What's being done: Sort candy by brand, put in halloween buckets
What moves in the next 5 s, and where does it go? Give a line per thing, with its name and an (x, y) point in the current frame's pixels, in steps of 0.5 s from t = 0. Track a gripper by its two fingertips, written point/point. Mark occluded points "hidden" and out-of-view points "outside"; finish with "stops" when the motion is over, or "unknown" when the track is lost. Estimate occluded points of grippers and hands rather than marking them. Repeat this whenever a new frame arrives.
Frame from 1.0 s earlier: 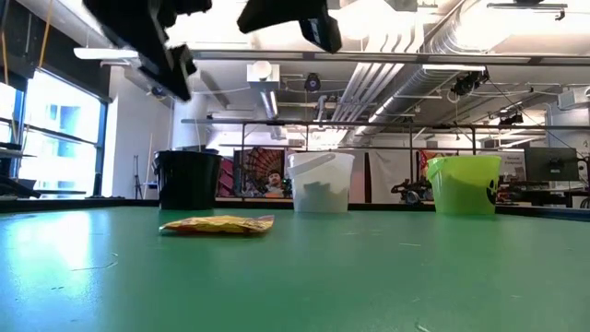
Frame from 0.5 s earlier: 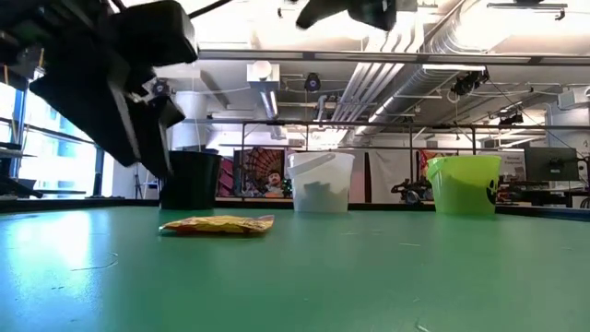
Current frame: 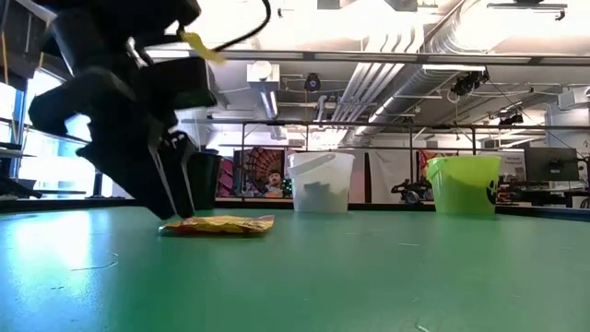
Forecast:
yellow candy packet: (218, 224) (227, 221) (214, 215) (208, 132) (194, 138) (186, 141) hidden hidden hidden hidden hidden
robot's left gripper: (188, 215)/(169, 215) (191, 233)/(176, 237) (175, 219)/(172, 219) (184, 133)/(184, 133) (161, 130)/(161, 130) (175, 143)/(175, 143) (173, 153)/(179, 152) (187, 135)/(197, 133) (212, 68)/(213, 67) (222, 54)/(222, 54) (234, 60)/(234, 60)
robot's right gripper: outside outside outside (331, 9)/(338, 27) (315, 34)/(324, 48) (300, 21)/(311, 38) (297, 29)/(308, 44) (305, 55)/(305, 55) (312, 73)/(312, 73) (370, 84)/(370, 84) (410, 108)/(410, 108)

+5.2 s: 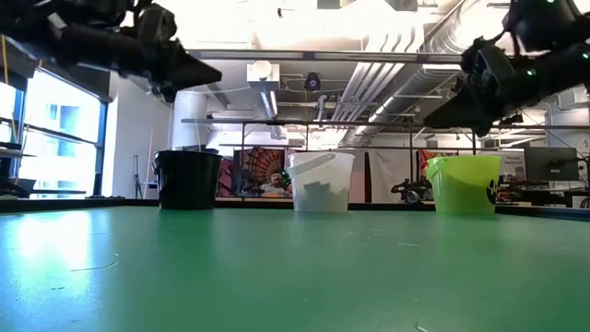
robot's left gripper: (224, 76)/(224, 76) (182, 91)/(182, 91) (158, 88)/(158, 88) (159, 89)/(159, 89) (161, 96)/(161, 96) stops
robot's right gripper: (423, 123)/(423, 123) (441, 124)/(441, 124) (444, 125)/(444, 125) (444, 119)/(444, 119) (450, 120)/(450, 120) stops

